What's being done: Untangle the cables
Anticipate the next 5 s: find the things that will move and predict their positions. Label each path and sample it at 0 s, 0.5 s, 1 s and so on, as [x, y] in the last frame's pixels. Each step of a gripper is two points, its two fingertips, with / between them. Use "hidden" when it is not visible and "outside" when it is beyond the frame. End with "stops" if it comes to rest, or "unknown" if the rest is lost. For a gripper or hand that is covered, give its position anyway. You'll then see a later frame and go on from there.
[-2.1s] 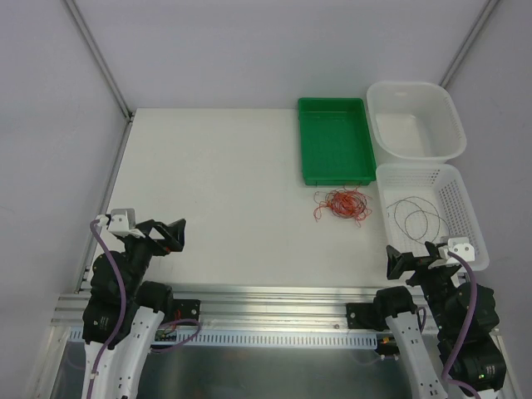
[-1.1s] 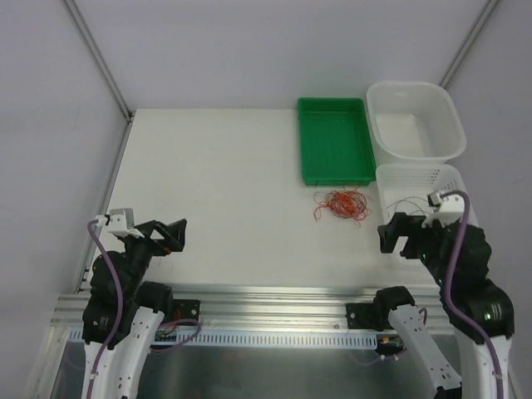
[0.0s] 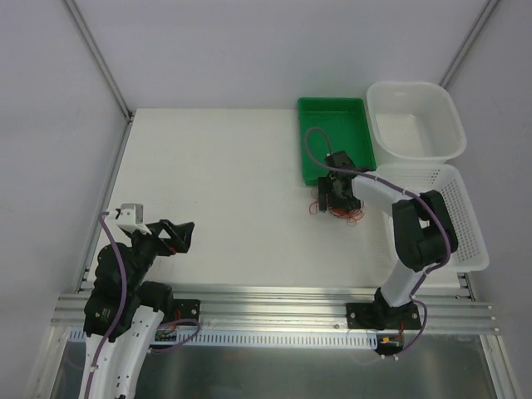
tangled red and black cable bundle: [341, 206] [311, 211] [258, 217] [262, 223] [267, 228] [266, 229] [266, 230] [272, 229] [269, 215] [262, 200] [260, 197]
thin red cable: [341, 206] [311, 211] [258, 217] [262, 223] [267, 228] [266, 229] [266, 230] [272, 229] [270, 215] [265, 201] [263, 200]
thin red cable: [341, 206] [311, 211] [258, 217] [262, 223] [267, 228] [266, 229] [266, 230] [272, 229] [269, 215] [262, 200] [260, 197]
robot's left gripper: [163, 222]/[192, 222] [166, 222]/[194, 222] [180, 226]/[206, 226] [202, 239]/[225, 232] [220, 234]/[240, 230] [231, 229]/[243, 227] [250, 229]/[251, 229] [243, 227]/[243, 227] [216, 210]/[217, 210] [186, 163]/[187, 163] [154, 187]/[155, 186]
robot's right gripper: [325, 211]/[346, 209] [305, 213]/[305, 213] [260, 221]/[260, 221] [275, 234]/[287, 228] [275, 230]/[289, 224] [269, 235]/[283, 228] [259, 238]/[273, 231] [270, 230]/[270, 230] [308, 201]/[308, 201] [329, 215]/[329, 215] [345, 184]/[345, 184]

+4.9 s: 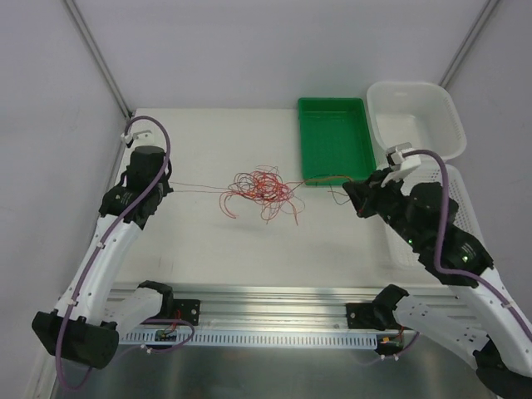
tangled red and black cable bundle: [262, 190] [246, 239] [244, 239] [244, 237] [274, 193] [322, 214] [275, 231] [262, 244] [262, 244] [261, 232] [248, 207]
thin red cable: [265, 192] [249, 242] [247, 242] [247, 240] [276, 196] [309, 220] [269, 241] [263, 254] [263, 254] [263, 245] [252, 217]
thin red cable: [262, 190] [246, 239] [244, 239] [244, 237] [274, 193] [322, 214] [275, 231] [262, 244] [262, 244] [261, 232] [249, 207]
robot's left gripper: [156, 182]/[157, 182] [183, 192]/[183, 192] [191, 200]/[192, 200] [188, 200]/[188, 200] [165, 197]/[166, 196] [156, 199]/[157, 199] [199, 212]/[223, 211] [218, 228]/[240, 227] [241, 237]/[258, 237] [250, 231]/[251, 231] [229, 178]/[230, 178]
robot's right gripper: [344, 183]/[344, 183] [307, 243]/[324, 237] [251, 224]/[267, 216] [255, 235]/[256, 234] [295, 180]/[295, 180] [328, 206]/[328, 206] [284, 211]/[289, 209] [292, 225]/[308, 219] [281, 234]/[297, 230] [279, 240]/[279, 240] [301, 191]/[302, 191]

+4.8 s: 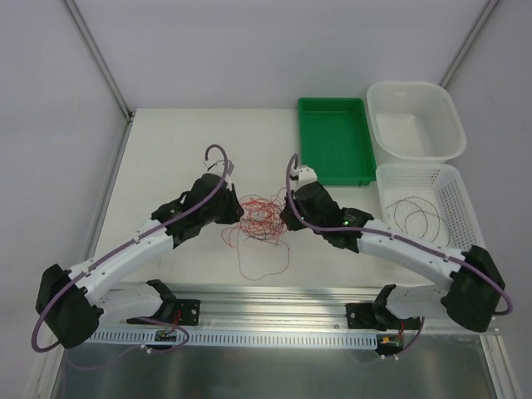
tangled red and black cable bundle: [260, 219] [234, 191] [251, 191] [230, 209] [232, 207] [242, 199] [242, 206] [233, 226] [226, 238] [221, 234] [209, 224]
thin red cable: [263, 234] [239, 196] [255, 199] [219, 222] [237, 214] [253, 204] [262, 204] [274, 217] [293, 201] [336, 177] [383, 184]
thin red cable: [260, 219] [236, 192] [253, 192] [231, 209] [234, 207] [246, 200] [246, 208] [237, 228] [231, 240] [227, 237] [217, 227]
robot's left gripper: [241, 210]/[242, 210] [228, 175]/[229, 175] [237, 177]/[238, 177] [242, 184]/[243, 185] [238, 189]/[239, 189] [207, 182]/[208, 182] [194, 190]/[195, 190] [183, 204]/[194, 204] [200, 215]/[226, 213] [216, 233]/[230, 229] [197, 220]/[213, 212]
robot's right gripper: [283, 214]/[283, 214] [299, 208]/[313, 204] [274, 217]/[293, 209] [245, 216]/[261, 209] [245, 214]/[246, 214] [280, 202]/[280, 202] [311, 206]/[311, 206] [333, 185]/[333, 185] [328, 188]/[328, 188] [370, 152]/[370, 152] [402, 152]/[402, 152]

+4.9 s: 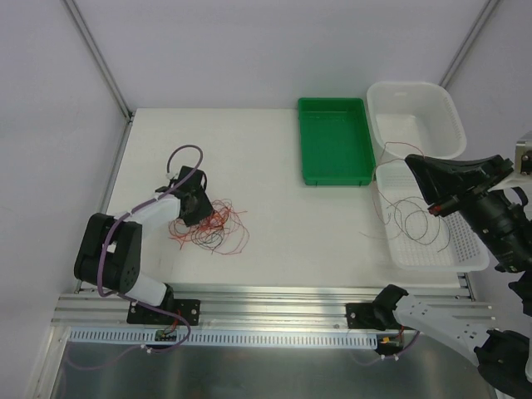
tangled red and black cable bundle: [209, 224] [209, 224] [209, 224] [209, 224] [209, 224] [209, 224] [209, 224] [209, 224] [213, 227] [219, 228] [220, 217]
thin red cable: [389, 188] [339, 156] [328, 130] [342, 132] [334, 147] stops
thin red cable: [217, 227] [217, 227] [217, 227] [217, 227] [217, 227] [217, 227] [217, 227] [217, 227] [221, 229] [228, 228] [242, 208]
robot's left gripper: [199, 221]/[211, 215] [190, 176]/[218, 167] [166, 195]/[197, 189] [164, 194]/[195, 189] [166, 196]/[197, 191] [167, 196]/[198, 191] [168, 197]/[198, 192] [183, 204]/[211, 200] [191, 215]/[218, 210] [208, 223]/[220, 221] [194, 210]/[196, 210]
robot's right gripper: [408, 153]/[408, 153] [353, 130]/[353, 130] [352, 65]/[352, 65] [344, 87]/[344, 87] [324, 142]/[345, 145] [285, 149]/[309, 145] [235, 211]/[250, 206] [231, 215]/[235, 214] [238, 213]/[238, 213] [240, 211]/[240, 211] [281, 180]/[281, 180]

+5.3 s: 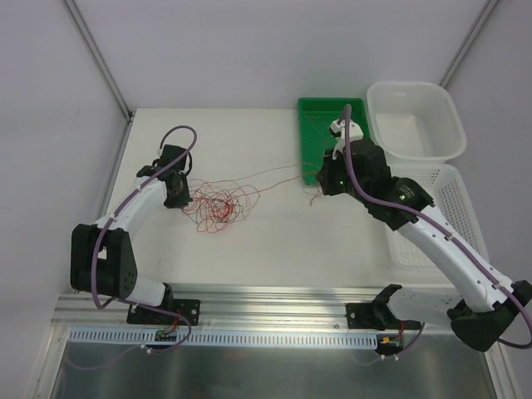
thin red cable: [259, 185] [262, 226] [263, 228] [263, 229] [266, 206] [281, 166] [325, 141] [337, 108] [345, 113] [341, 149] [338, 155]
robot's left gripper: [180, 206]/[182, 206] [182, 204]/[184, 204] [186, 204]/[187, 204] [188, 204]/[189, 204] [188, 204]/[189, 204] [188, 205]/[189, 205] [189, 206]/[191, 206] [192, 207]/[194, 207] stops
robot's right gripper: [317, 176]/[317, 176] [292, 228]/[312, 221] [244, 204]/[257, 195] [229, 197]/[238, 190] [247, 185]/[247, 185] [302, 126]/[302, 126] [345, 96]/[345, 96] [366, 50]/[366, 50] [375, 54]/[375, 54] [343, 133]/[347, 133] [319, 130]/[343, 131]

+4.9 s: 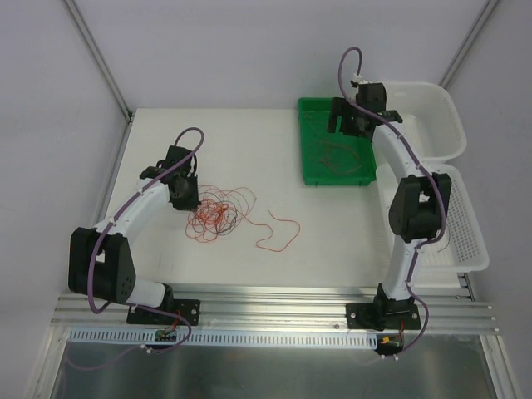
tangled red and black cable bundle: [217, 214] [217, 214] [217, 214] [219, 214] [221, 215] [228, 211] [226, 221] [223, 225] stops
robot's left gripper: [195, 209]/[197, 209] [196, 209]/[197, 209] [197, 209]/[198, 209] [197, 209]/[198, 209] [196, 208]/[197, 208] [193, 208]/[195, 208] [184, 213]/[185, 213] [183, 210]/[185, 210] [188, 210]/[189, 210] stops
robot's right gripper: [327, 129]/[350, 132] [271, 196]/[289, 188] [258, 235]/[275, 229] [261, 235]/[270, 233] [286, 219]/[286, 219] [369, 156]/[369, 156] [389, 155]/[389, 155] [330, 190]/[330, 190] [292, 216]/[311, 207] [257, 216]/[276, 213] [263, 224]/[265, 224]

